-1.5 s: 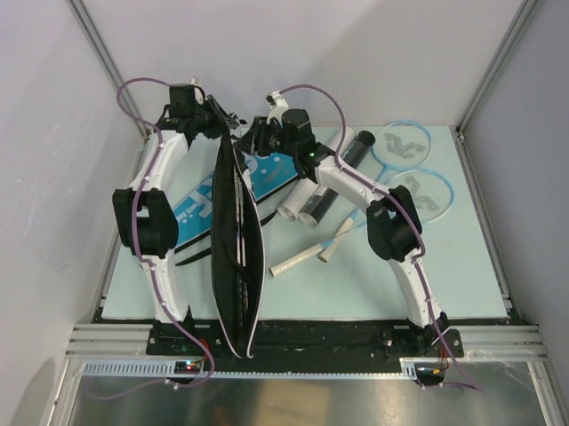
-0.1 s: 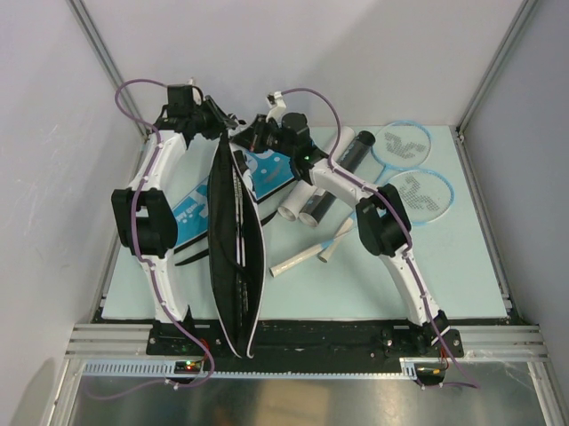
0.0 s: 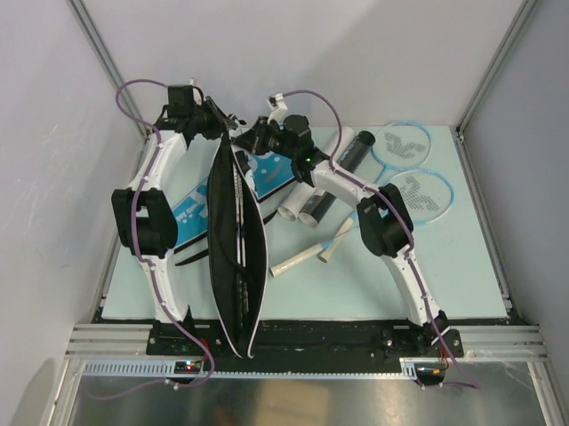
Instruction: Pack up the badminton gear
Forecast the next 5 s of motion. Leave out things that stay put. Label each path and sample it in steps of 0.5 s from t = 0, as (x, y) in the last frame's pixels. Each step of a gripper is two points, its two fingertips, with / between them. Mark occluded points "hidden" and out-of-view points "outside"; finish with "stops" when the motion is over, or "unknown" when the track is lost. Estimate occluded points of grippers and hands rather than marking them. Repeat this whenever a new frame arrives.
black racket bag: (237, 244) (240, 242) (242, 240) (245, 239) (251, 236) (254, 235) stops
robot's left gripper: (233, 129)/(236, 126) (242, 131)/(242, 131) (239, 131)/(239, 131) (229, 126)/(229, 126) (221, 124)/(221, 124) (215, 132)/(215, 132) stops
robot's right gripper: (234, 141)/(234, 141) (242, 153)/(242, 153) (245, 175)/(245, 175) (251, 236)/(251, 236) (281, 282)/(281, 282) (280, 232)/(287, 229) (248, 225)/(256, 220) (247, 229)/(252, 225) (246, 213)/(246, 213) (221, 252)/(224, 251) (240, 269)/(254, 265)

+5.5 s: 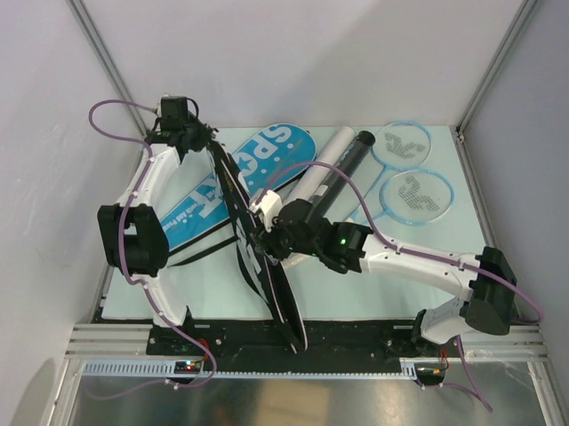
robot's right gripper: (257, 248)/(267, 235) (254, 248)/(270, 230) (261, 243)/(267, 237) (265, 243)/(265, 243) (260, 250)/(270, 240) (253, 246)/(261, 236) (260, 232)/(260, 232) (278, 249)/(278, 249) (255, 252)/(265, 238) (253, 233)/(253, 233) (266, 224)/(266, 224)

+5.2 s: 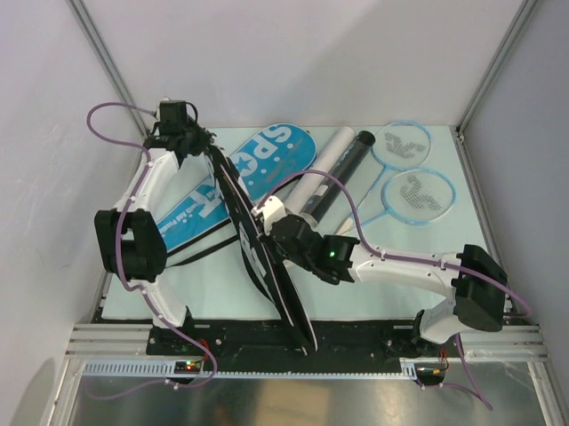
black racket bag: (257, 245) (258, 246) (259, 246) (261, 246) (265, 244) (268, 242) (269, 241) (271, 241) (271, 240) (268, 237) (262, 234)
blue badminton racket: (379, 216) (379, 216) (379, 216) (380, 215) (384, 212) (387, 210) stops
robot's left gripper: (211, 140)/(211, 140) (207, 143)/(207, 143) (207, 144)/(207, 144) (206, 146)/(206, 146) (204, 147)/(204, 147) (202, 147)/(202, 147) (201, 148)/(201, 148) (201, 148)/(201, 148) (199, 148)/(199, 148) (198, 150)/(198, 150) (184, 153)/(184, 153)
robot's right gripper: (265, 239)/(265, 239) (270, 234)/(277, 233) (248, 247)/(259, 250) (251, 246)/(266, 252) (261, 234)/(277, 241) (267, 230)/(280, 233) (272, 222)/(281, 225) (279, 223)/(283, 224) (288, 229)/(288, 229) (317, 269)/(317, 269) (349, 303)/(349, 303)

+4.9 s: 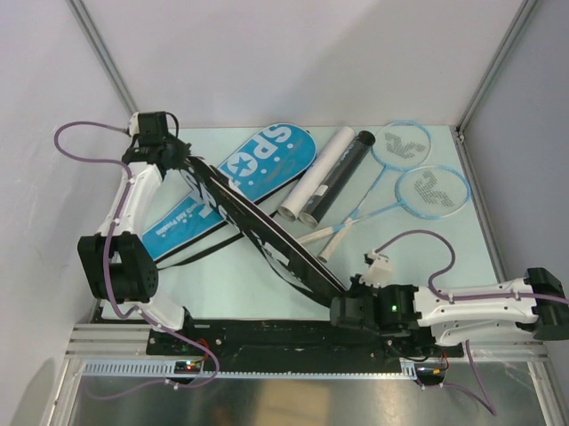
black racket bag: (263, 234) (260, 233) (254, 231) (253, 233) (254, 237) (237, 227) (216, 219) (209, 212) (213, 203) (209, 206) (210, 210)
robot's left gripper: (186, 152)/(186, 152) (175, 157)/(175, 157) (161, 155)/(161, 155) (159, 150)/(159, 150) (178, 153)/(178, 153) (176, 133)/(176, 133) (136, 95)/(136, 95) (150, 89)/(160, 92) (180, 118)/(201, 121) (209, 145)/(225, 149) (256, 187)/(264, 195)
robot's right gripper: (345, 301)/(345, 301) (356, 303)/(356, 303) (358, 296)/(365, 298) (311, 252)/(339, 240) (257, 245)/(279, 224) (268, 228)/(294, 211) (283, 231)/(308, 221) (245, 267)/(261, 261) (218, 251)/(232, 247) (242, 234)/(258, 228) (285, 239)/(302, 232)

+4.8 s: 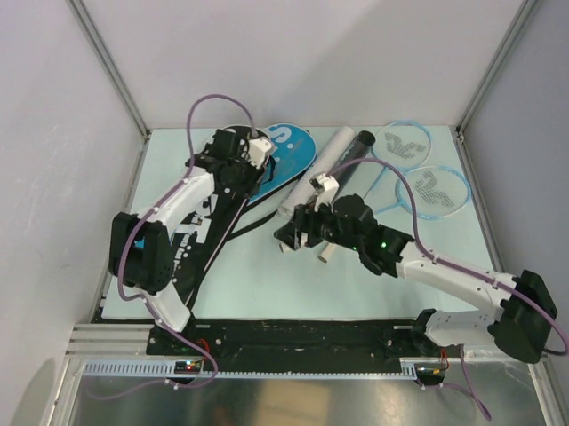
black racket bag: (210, 209) (210, 210) (210, 211) (210, 211) (210, 211) (210, 211) (210, 211) (210, 211) (210, 210) (201, 209) (188, 199)
blue racket bag: (233, 189) (233, 189) (233, 189) (233, 189) (233, 189) (233, 189) (233, 189) (232, 188) (231, 187) (230, 177) (242, 162)
robot's left gripper: (247, 184)/(257, 192) (261, 191)/(268, 199) (259, 187)/(266, 195) (253, 194)/(259, 204) (259, 201)/(264, 211) (264, 198)/(268, 209) (256, 201)/(260, 210) (255, 200)/(257, 204) (254, 198)/(254, 198) (245, 161)/(245, 161) (239, 144)/(239, 144)
robot's right gripper: (275, 233)/(292, 225) (300, 231)/(319, 225) (318, 226)/(338, 220) (334, 224)/(355, 218) (340, 220)/(362, 214) (345, 219)/(367, 213) (348, 218)/(369, 212) (352, 214)/(373, 209) (344, 214)/(364, 211) (314, 208)/(333, 210) (304, 197)/(321, 202)

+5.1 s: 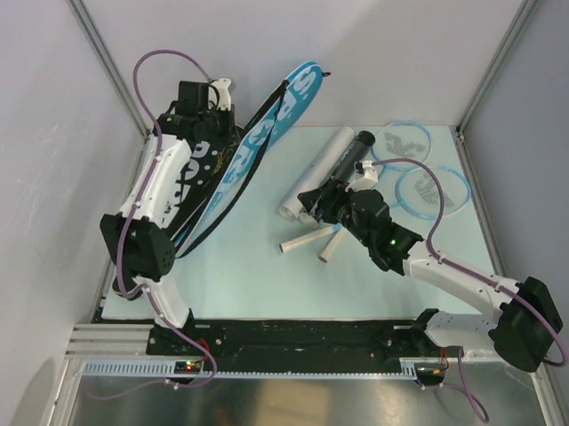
blue racket bag: (246, 158) (233, 164) (227, 214) (231, 233) (233, 235) (232, 243) (231, 253) (232, 255) (232, 251) (232, 246) (232, 242)
blue badminton racket: (390, 208) (390, 208) (390, 208) (390, 208) (390, 208) (390, 208) (390, 208) (390, 208) (397, 197) (405, 186) (407, 177)
robot's left gripper: (240, 140)/(240, 140) (220, 117)/(220, 117) (223, 179)/(223, 179) (236, 199)/(236, 199) (241, 202)/(241, 202) (237, 208)/(237, 208) (237, 219)/(237, 219) (237, 221)/(237, 221) (237, 221)/(237, 221) (236, 216)/(236, 216) (236, 207)/(236, 207)
robot's right gripper: (300, 195)/(317, 199) (296, 196)/(313, 199) (291, 212)/(308, 212) (265, 253)/(280, 251) (266, 248)/(281, 247) (335, 201)/(350, 213) (375, 201)/(383, 215) (375, 206)/(380, 220) (377, 209)/(379, 215) (388, 203)/(388, 203) (393, 192)/(393, 192)

